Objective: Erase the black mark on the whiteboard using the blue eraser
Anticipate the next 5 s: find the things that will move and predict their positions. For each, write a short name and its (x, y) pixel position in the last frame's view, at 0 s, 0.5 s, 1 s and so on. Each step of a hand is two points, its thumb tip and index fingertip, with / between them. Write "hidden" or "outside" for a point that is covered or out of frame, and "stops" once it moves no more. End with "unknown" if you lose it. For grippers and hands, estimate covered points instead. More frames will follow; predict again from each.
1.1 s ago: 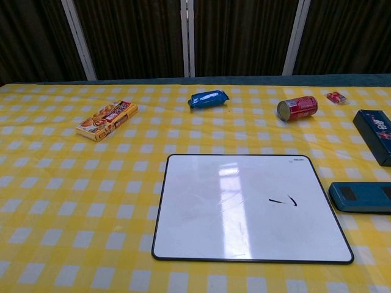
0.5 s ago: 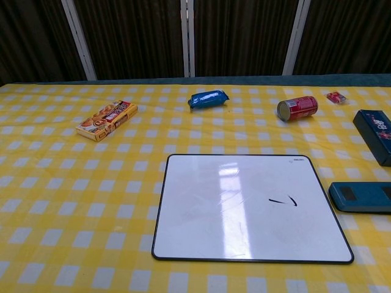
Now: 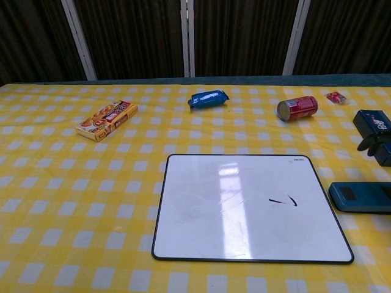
blue eraser: (368, 197) (368, 197) (354, 189) (317, 175) (295, 180) (292, 201) (291, 203) (300, 183) (298, 211) (335, 171) (380, 186)
right robot hand: (390, 198)/(359, 150) (383, 211)/(346, 167) (357, 206)/(329, 171) (319, 189)/(295, 161) (296, 193)/(273, 169) (294, 218)/(268, 192) (291, 220)/(265, 194) (299, 198)/(275, 174) (302, 228)/(272, 202) (338, 189)/(308, 159) (384, 202)/(356, 172)

